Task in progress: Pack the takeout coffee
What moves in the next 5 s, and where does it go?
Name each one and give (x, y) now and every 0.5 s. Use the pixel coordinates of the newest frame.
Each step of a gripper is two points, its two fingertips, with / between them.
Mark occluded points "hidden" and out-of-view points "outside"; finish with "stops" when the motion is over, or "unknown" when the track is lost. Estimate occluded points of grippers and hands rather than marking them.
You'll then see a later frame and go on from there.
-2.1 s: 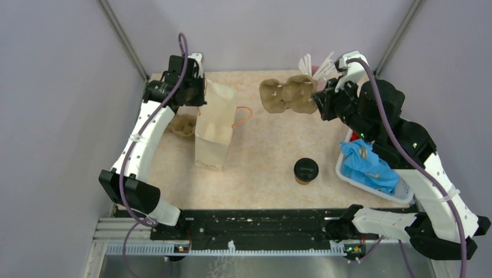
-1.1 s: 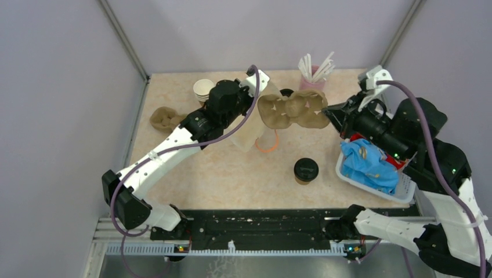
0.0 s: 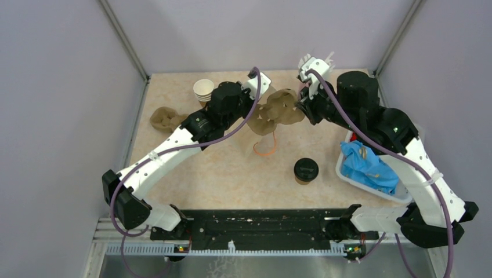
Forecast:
paper bag with orange handles: (257, 123) (258, 124) (259, 127) (256, 132) (254, 133) (253, 132) (252, 132) (249, 133) (248, 136) stops
brown cardboard cup carrier: (275, 112) (273, 113) (265, 126) (258, 134) (255, 136) (254, 135) (253, 135) (250, 132) (249, 135) (248, 137) (247, 139)
robot's left gripper: (251, 96)/(251, 96) (253, 99)/(253, 99) (256, 102)/(256, 102) (255, 104)/(255, 104) (249, 108)/(249, 108) (244, 108)/(244, 108) (249, 103)/(249, 103) (247, 103)/(248, 103) (234, 102)/(248, 102) (224, 94)/(241, 97) (214, 84)/(233, 89)
robot's right gripper: (296, 102)/(297, 102) (289, 104)/(290, 103) (281, 114)/(281, 114) (270, 124)/(270, 123) (267, 123)/(267, 122) (262, 118)/(262, 117) (266, 114)/(266, 113) (266, 117)/(267, 117) (260, 121)/(260, 121) (259, 124)/(260, 124) (258, 125)/(259, 124)

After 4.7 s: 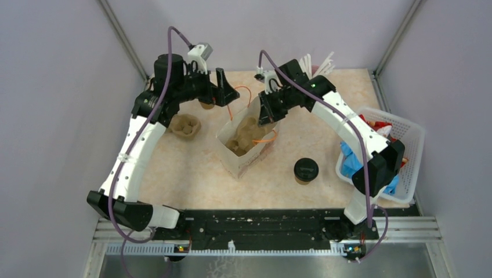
paper bag with orange handles: (246, 138) (246, 139) (246, 139) (246, 138) (245, 131) (243, 126) (239, 127) stops
robot's left gripper: (220, 89)/(238, 94) (210, 86)/(230, 90) (208, 109)/(227, 107) (211, 147)/(226, 138) (222, 133)/(222, 133) (213, 120)/(218, 117) (191, 124)/(213, 116) (188, 134)/(210, 126) (190, 137)/(211, 129) stops
robot's right gripper: (259, 125)/(259, 124) (257, 115)/(271, 109) (276, 111)/(296, 104) (265, 114)/(277, 109) (267, 107)/(267, 107) (268, 109)/(274, 107) (291, 123)/(315, 116) (294, 164)/(318, 160) (295, 168)/(317, 164) stops

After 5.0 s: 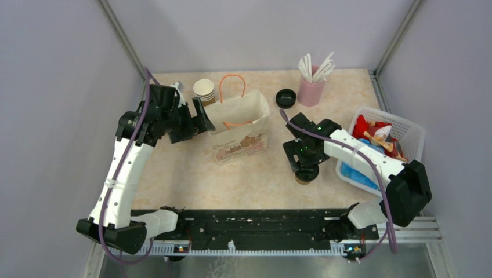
paper bag with orange handles: (238, 127) (238, 127) (238, 127) (238, 127) (238, 127) (238, 127) (238, 127) (237, 127) (235, 126) (230, 127) (225, 131)
brown paper coffee cup: (305, 173) (305, 173) (307, 161) (302, 129) (290, 134) (282, 142) (285, 142) (289, 140) (288, 141) (278, 155) (277, 177)
black cup lid: (306, 169) (306, 169) (309, 159) (308, 127) (301, 131) (300, 147) (310, 173) stops
robot's left gripper: (192, 136)/(213, 128) (193, 137)/(214, 129) (193, 137)/(213, 129) (196, 128)/(214, 122) (200, 121)/(212, 118) (196, 117)/(212, 114) (192, 125)/(213, 121) (205, 163)/(220, 161) (211, 170)/(222, 170) (215, 167)/(227, 163) (220, 160)/(231, 155)
robot's right gripper: (296, 170)/(316, 163) (297, 170)/(315, 163) (299, 163)/(318, 156) (304, 124)/(324, 116) (283, 95)/(303, 82) (298, 153)/(316, 148) (301, 169)/(321, 167) (293, 147)/(311, 143) (301, 137)/(302, 137) (281, 170)/(282, 170) (286, 180)/(288, 179)

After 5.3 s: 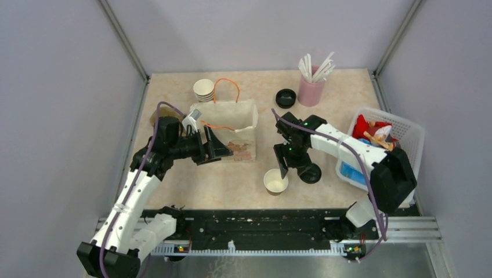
black cup lid: (310, 173) (310, 173) (310, 173) (310, 173) (290, 168) (278, 177) (276, 181) stops
robot's left gripper: (221, 157)/(232, 152) (222, 158)/(234, 151) (222, 159)/(234, 153) (222, 160)/(235, 154) (236, 175)/(252, 172) (228, 168)/(244, 165) (215, 171)/(233, 168) (216, 181)/(233, 177) (223, 188)/(236, 184) (227, 186)/(240, 183) (239, 190)/(251, 188)
robot's right gripper: (283, 177)/(298, 174) (300, 165)/(323, 165) (301, 171)/(322, 171) (302, 169)/(319, 169) (283, 164)/(301, 160) (269, 177)/(287, 172) (267, 179)/(284, 174) (264, 175)/(282, 170) (267, 179)/(286, 174) (266, 180)/(285, 174) (271, 174)/(293, 169)

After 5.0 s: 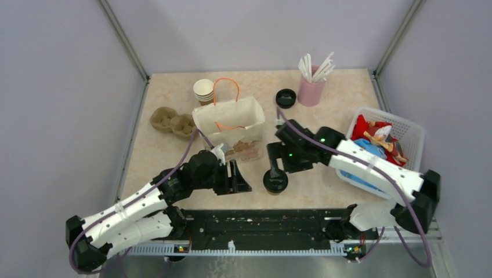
robot's left gripper: (240, 190)/(251, 189) (251, 195)/(257, 193) (255, 193)/(264, 189) (262, 190)/(271, 183) (262, 188)/(268, 181) (264, 187)/(268, 182) (265, 189)/(268, 184) (265, 185)/(274, 180) (258, 185)/(274, 178) (260, 188)/(275, 182) (262, 189)/(275, 184)
robot's right gripper: (273, 174)/(294, 169) (286, 177)/(300, 179) (284, 174)/(293, 176) (284, 173)/(290, 175) (284, 173)/(287, 175) (283, 176)/(286, 178) (286, 177)/(289, 179) (289, 173)/(294, 176) (291, 175)/(295, 180) (284, 175)/(291, 183) (281, 167)/(291, 169)

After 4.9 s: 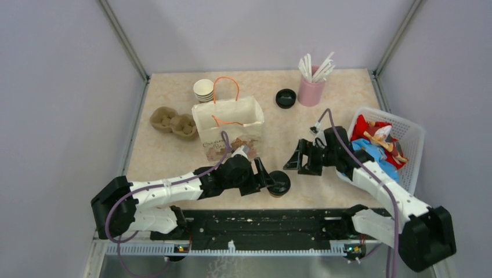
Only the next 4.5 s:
robot's right gripper: (284, 168)/(297, 172) (277, 171)/(283, 172) (276, 170)/(282, 172) (274, 171)/(280, 172) (275, 171)/(280, 173) (281, 181)/(292, 184) (279, 191)/(287, 195) (279, 194)/(285, 197) (281, 184)/(289, 188) (280, 190)/(286, 193)

